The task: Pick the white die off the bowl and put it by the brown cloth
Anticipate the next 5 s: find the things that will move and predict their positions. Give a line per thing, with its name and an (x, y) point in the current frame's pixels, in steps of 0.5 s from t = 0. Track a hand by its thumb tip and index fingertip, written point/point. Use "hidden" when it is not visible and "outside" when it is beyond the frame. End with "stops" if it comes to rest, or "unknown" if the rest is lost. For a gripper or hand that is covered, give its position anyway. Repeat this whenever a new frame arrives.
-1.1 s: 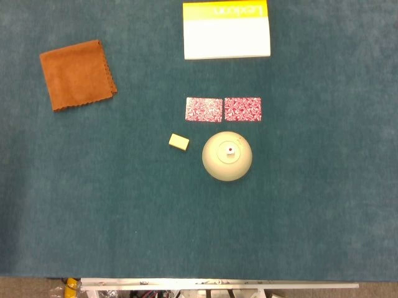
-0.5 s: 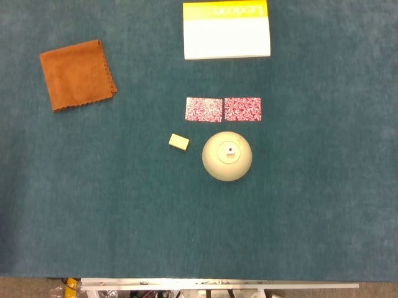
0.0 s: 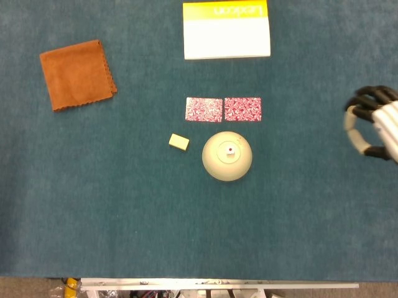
white die: (230, 151) (230, 151) (230, 151) (230, 151) (230, 151) (230, 151) (230, 151) (230, 146) (236, 126) (193, 98) (135, 70)
five-fingered robot hand: (349, 131)/(347, 127) (312, 148)/(306, 122) (281, 148)/(274, 129) (253, 150)/(245, 136) (242, 153)/(233, 140) (237, 155)/(229, 143) (234, 156)/(227, 145) (234, 151)/(228, 141) (240, 132)/(236, 121) (248, 117)/(236, 94) (275, 115)/(265, 90)

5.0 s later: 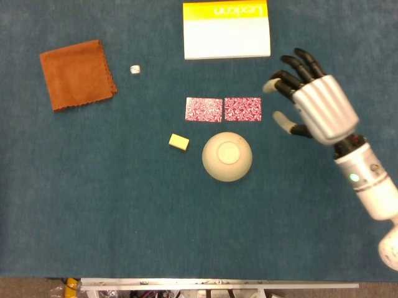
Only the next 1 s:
five-fingered robot hand: (275, 115)/(265, 90) (358, 124)/(353, 97) outside

